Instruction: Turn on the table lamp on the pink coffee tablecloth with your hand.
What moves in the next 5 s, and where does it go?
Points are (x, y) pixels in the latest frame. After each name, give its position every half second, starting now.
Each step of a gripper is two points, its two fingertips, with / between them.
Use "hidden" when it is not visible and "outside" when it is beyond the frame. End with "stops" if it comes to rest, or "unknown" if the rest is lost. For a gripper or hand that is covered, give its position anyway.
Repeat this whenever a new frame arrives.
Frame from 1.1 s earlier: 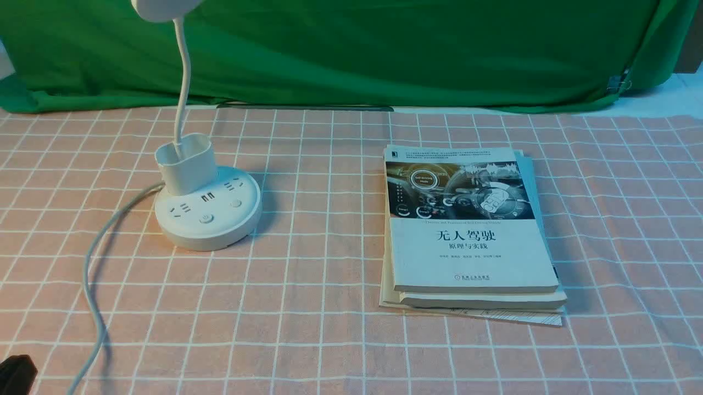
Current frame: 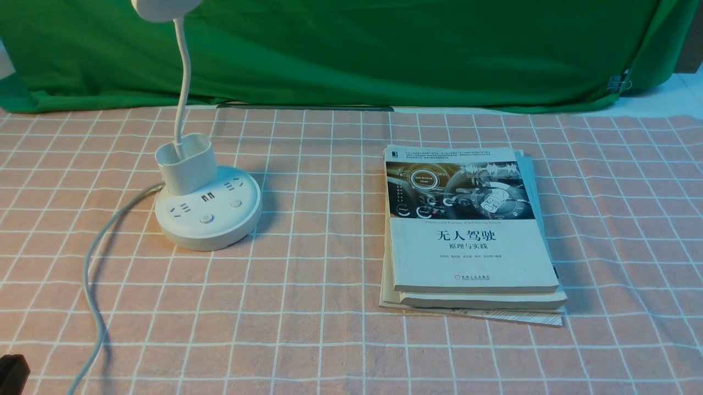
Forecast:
robot's left gripper: outside/(0, 361) outside outside outside (69, 270)/(72, 269) (208, 207)/(208, 207) (237, 188)/(237, 188) (237, 198)/(237, 198) (238, 208)/(238, 208) (241, 189)/(242, 189) (284, 194)/(285, 194)

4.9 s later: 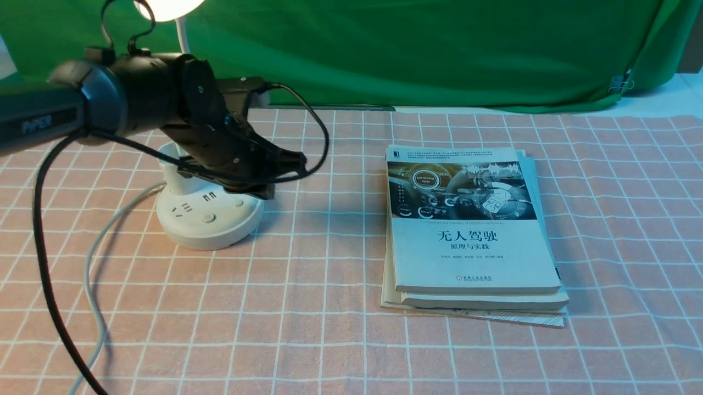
robot's left gripper: (269, 189)/(269, 189) (246, 178)/(246, 178) (85, 299)/(85, 299) (57, 330)/(58, 330) outside (12, 351)/(14, 351) stops

